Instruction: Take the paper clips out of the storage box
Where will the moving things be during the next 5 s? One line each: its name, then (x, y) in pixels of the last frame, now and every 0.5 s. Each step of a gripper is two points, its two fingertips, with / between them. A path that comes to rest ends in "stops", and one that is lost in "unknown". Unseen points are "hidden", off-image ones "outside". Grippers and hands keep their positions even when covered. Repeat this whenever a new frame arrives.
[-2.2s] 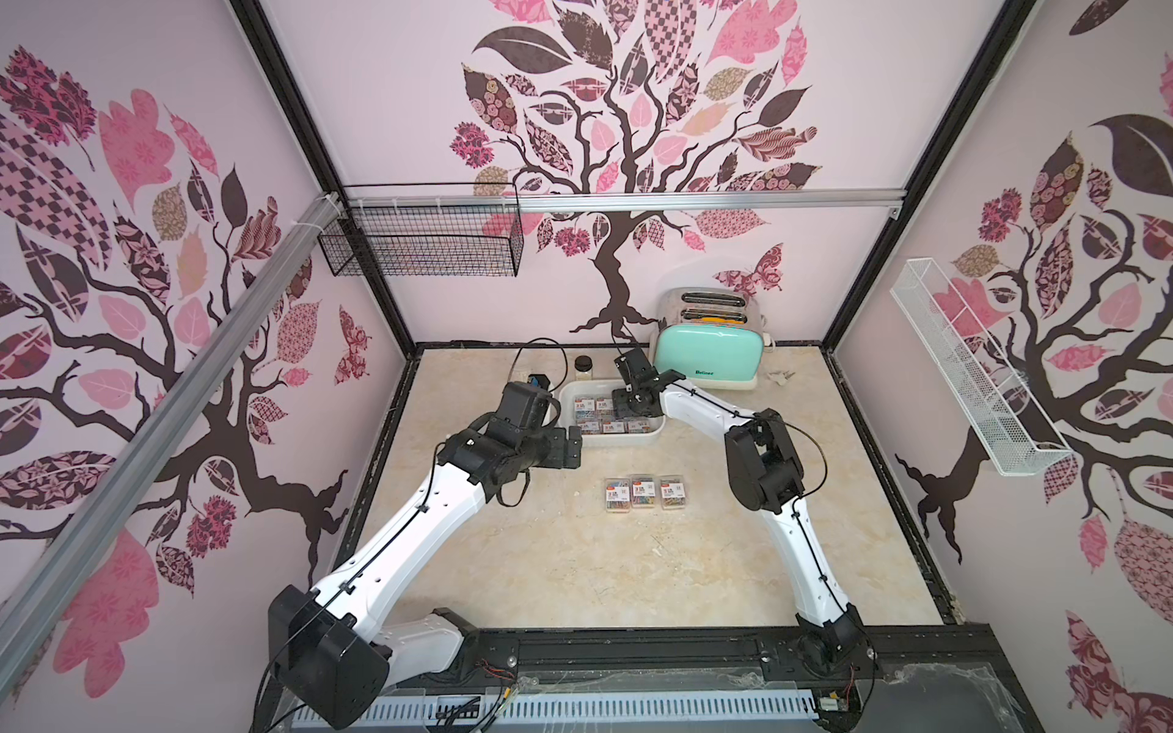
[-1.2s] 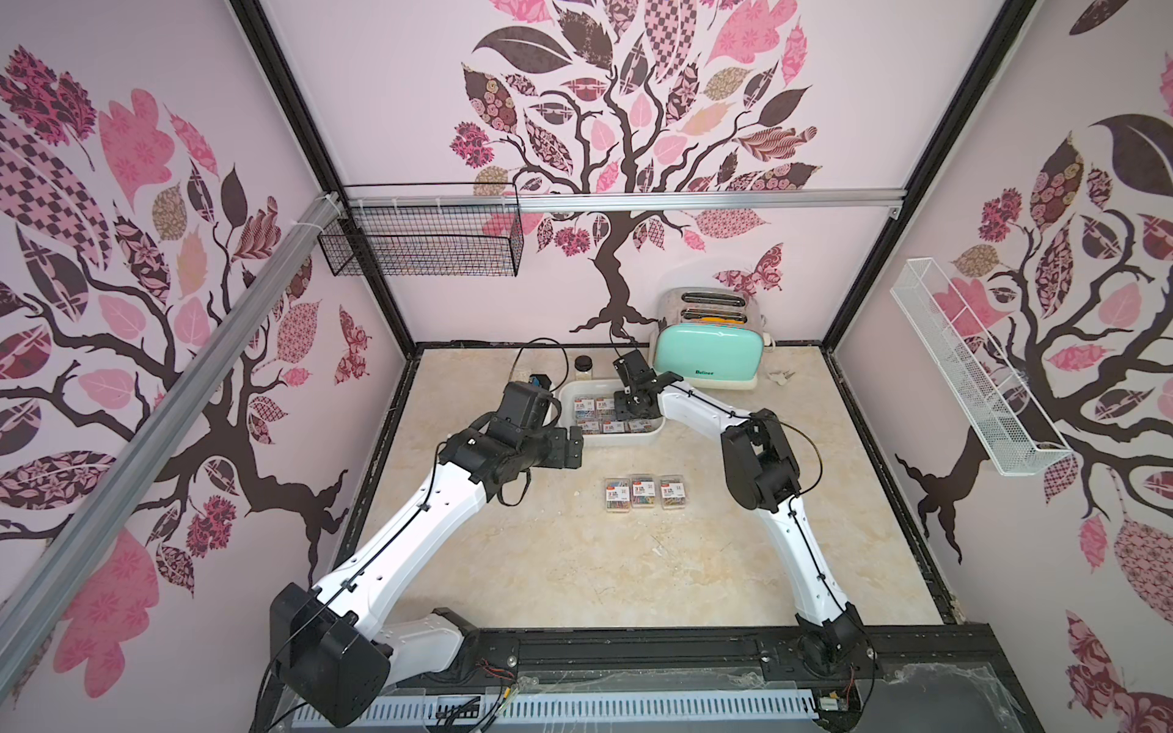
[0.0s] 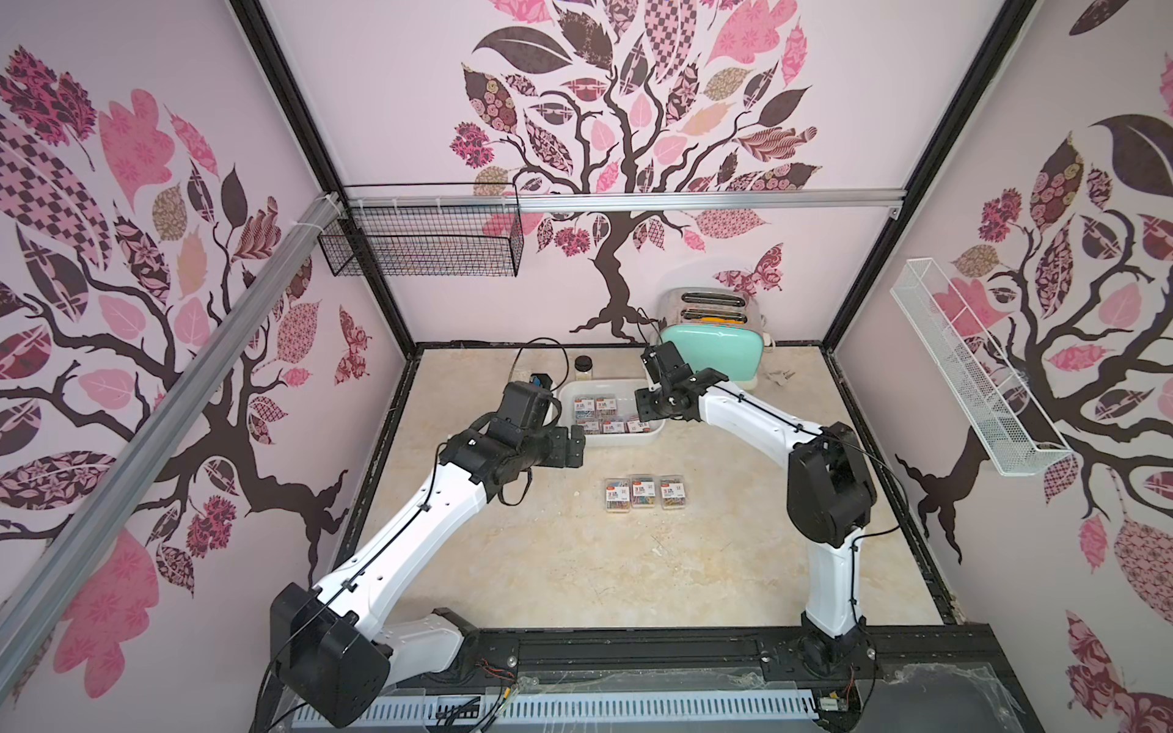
clear paper clip box: (651, 412) (684, 456) (690, 472) (697, 488) stops
robot's left gripper: (537, 437)/(584, 441) (540, 440)/(586, 444) (542, 444)/(587, 447) (543, 444)/(588, 448) (543, 445)/(589, 448) (545, 445)/(590, 449) (546, 445)/(591, 448) (547, 444)/(591, 447) (567, 429)/(608, 431) (586, 421)/(618, 422) (592, 406)/(624, 406)
robot's right gripper: (639, 407)/(659, 403) (673, 452)/(695, 450) (684, 480)/(706, 481) (687, 491)/(709, 492) (686, 491)/(710, 493) (685, 490)/(712, 492) (689, 470)/(714, 473) (702, 473)/(724, 476) (689, 453)/(717, 457) (682, 449)/(714, 452) (672, 445)/(714, 447)

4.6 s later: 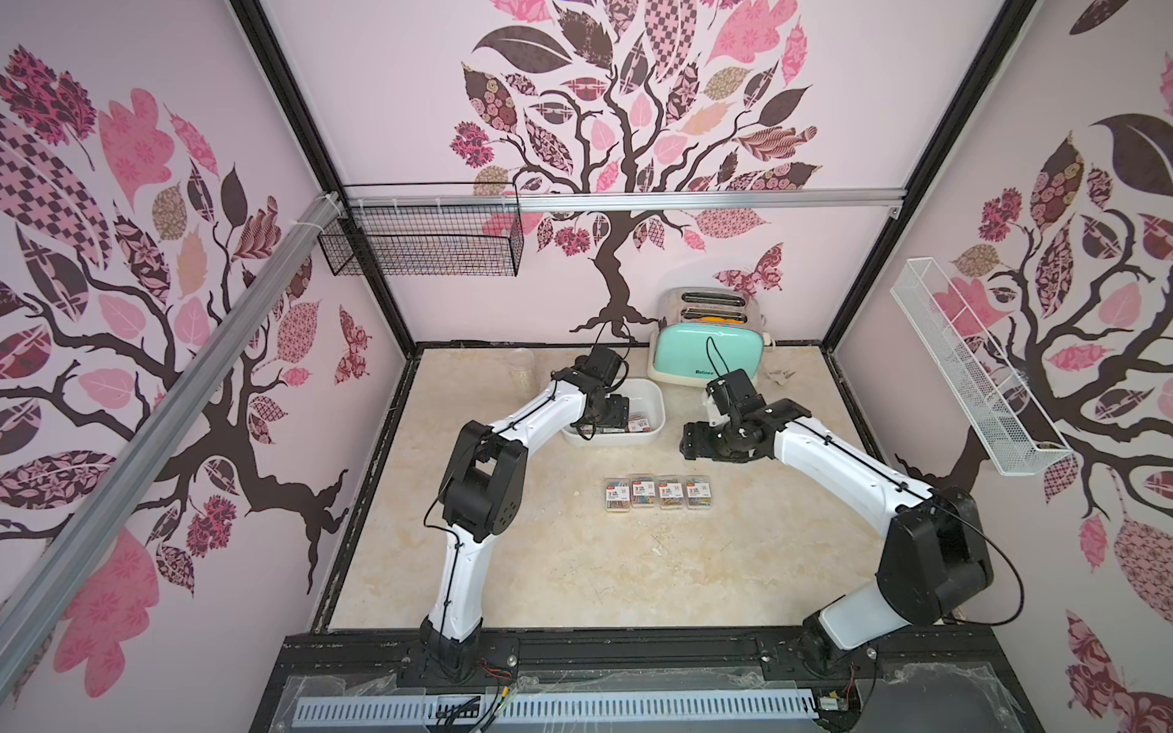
robot's left gripper: (588, 417)/(621, 418) (593, 405)/(625, 406) (592, 404)/(623, 404) (587, 409)/(624, 408) (589, 410)/(613, 409) (591, 410)/(611, 409) (593, 396)/(615, 395) (586, 406)/(609, 407) (571, 450)/(596, 451) (564, 495)/(589, 494) (573, 505)/(597, 505)

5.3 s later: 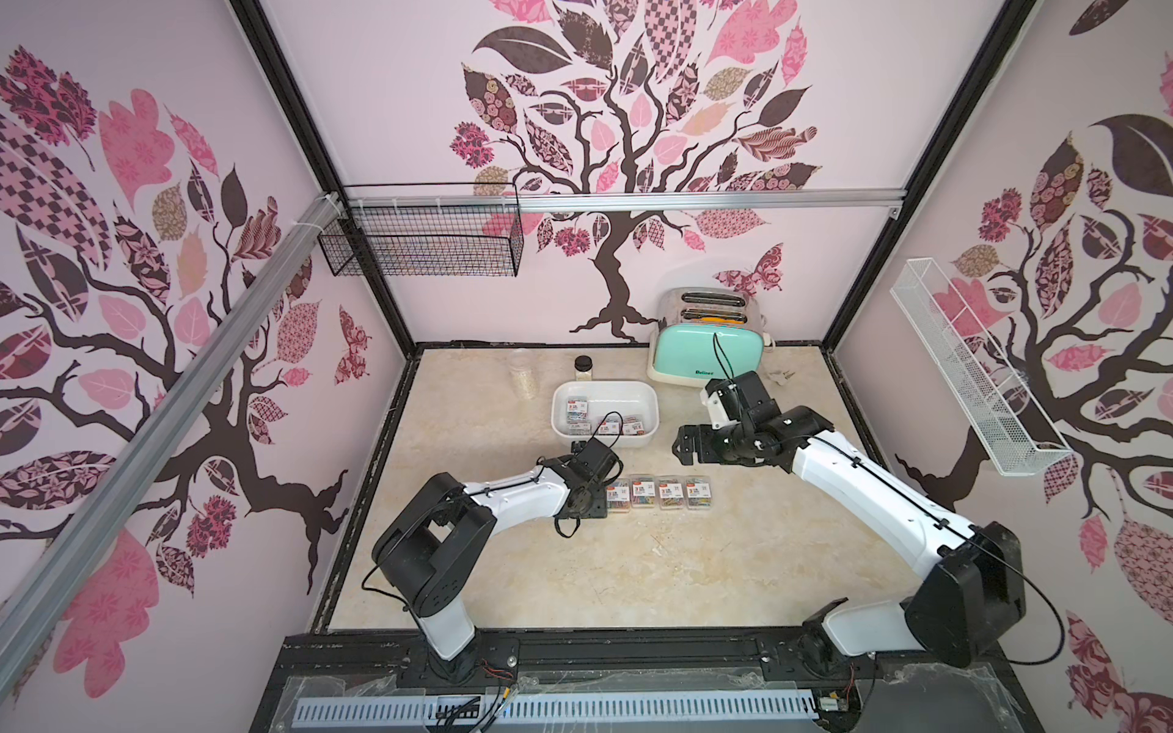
robot's left gripper: (573, 505)/(599, 505) (574, 505)/(599, 506) (577, 504)/(602, 505) (574, 504)/(605, 505) (571, 496)/(603, 497) (566, 489)/(599, 490) (554, 483)/(584, 483) stops
robot's right gripper: (672, 450)/(714, 451) (672, 449)/(714, 450) (671, 450)/(713, 450) (669, 450)/(711, 450) (667, 450)/(709, 450) (658, 441)/(699, 441) (642, 432)/(682, 430) (628, 429)/(667, 426) stops

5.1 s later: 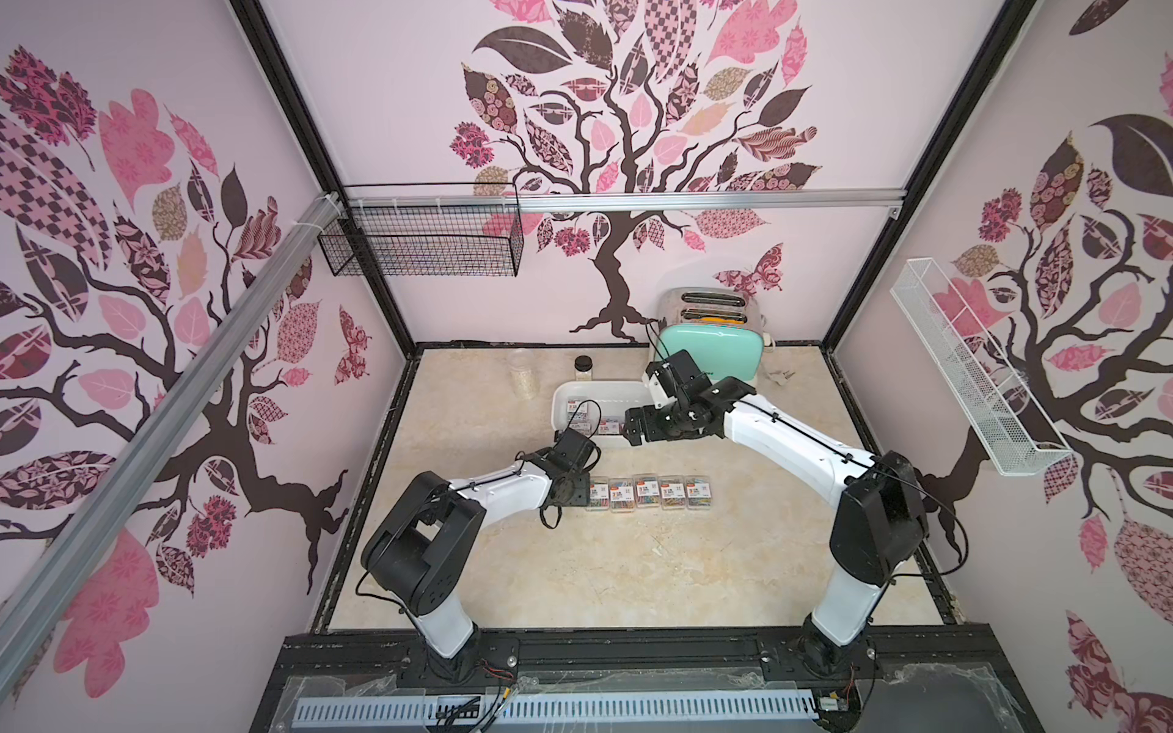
robot's left gripper: (553, 491)/(582, 491) (542, 477)/(580, 476) (518, 472)/(566, 469) (500, 482)/(550, 477) (501, 485)/(551, 480) (504, 483)/(554, 479) stops
robot's right gripper: (623, 434)/(663, 429) (623, 430)/(654, 426) (604, 417)/(631, 413) (600, 407)/(631, 404) (611, 419)/(641, 416) (616, 417)/(645, 416) (618, 419)/(643, 419) (616, 418)/(638, 418) stops

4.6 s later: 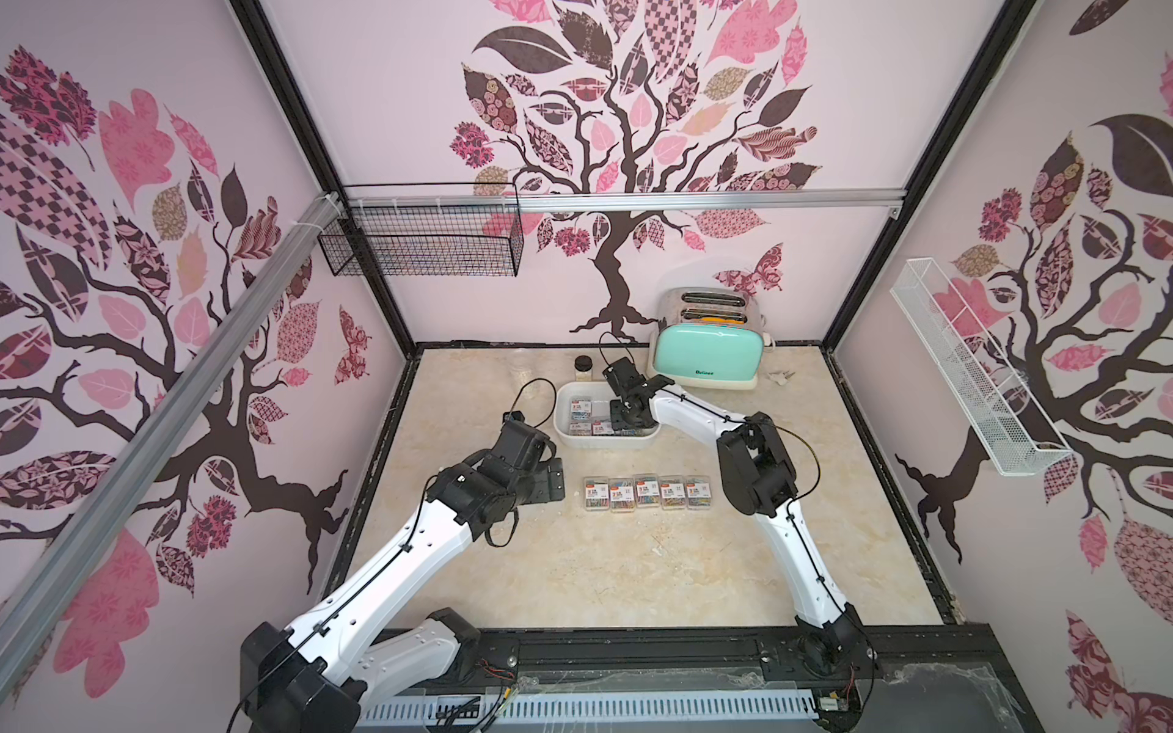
clear paper clip box: (625, 425) (629, 414) (658, 431) (700, 473) (717, 487) stops
robot's right gripper: (618, 420)/(637, 418) (619, 405)/(639, 403) (645, 422)/(666, 418) (689, 467)/(711, 464) (705, 478)/(727, 478) (711, 476)/(733, 477) (713, 476)/(735, 477) (709, 482)/(734, 483) (708, 483)/(736, 485) (710, 467)/(740, 470) (736, 469)/(765, 476)

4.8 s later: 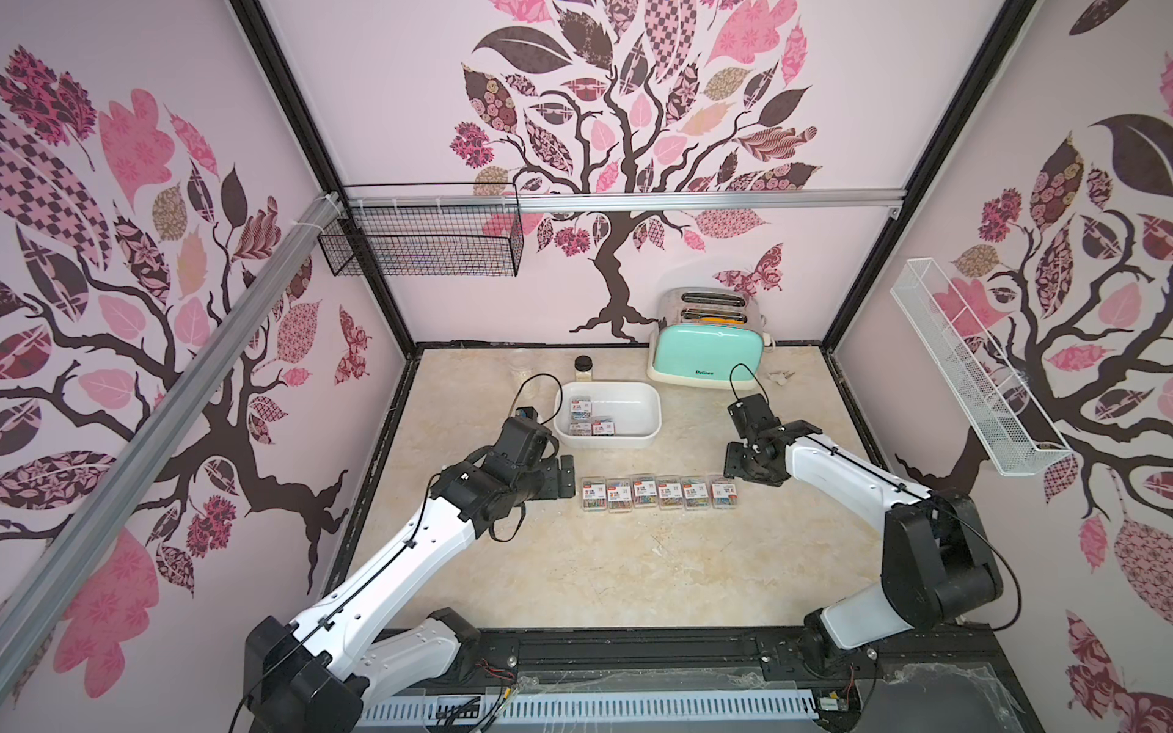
robot's left gripper: (525, 473)/(573, 472) (526, 472)/(573, 471) (527, 471)/(575, 469) (528, 472)/(576, 470) (531, 466)/(578, 465) (549, 439)/(595, 439) (565, 425)/(606, 426) (564, 411)/(596, 410) stops
robot's right gripper: (732, 467)/(761, 473) (733, 478)/(761, 485) (738, 484)/(767, 492) (736, 487)/(764, 494) (733, 480)/(767, 488) (716, 461)/(759, 469) (696, 451)/(740, 456) (688, 448)/(732, 452) stops

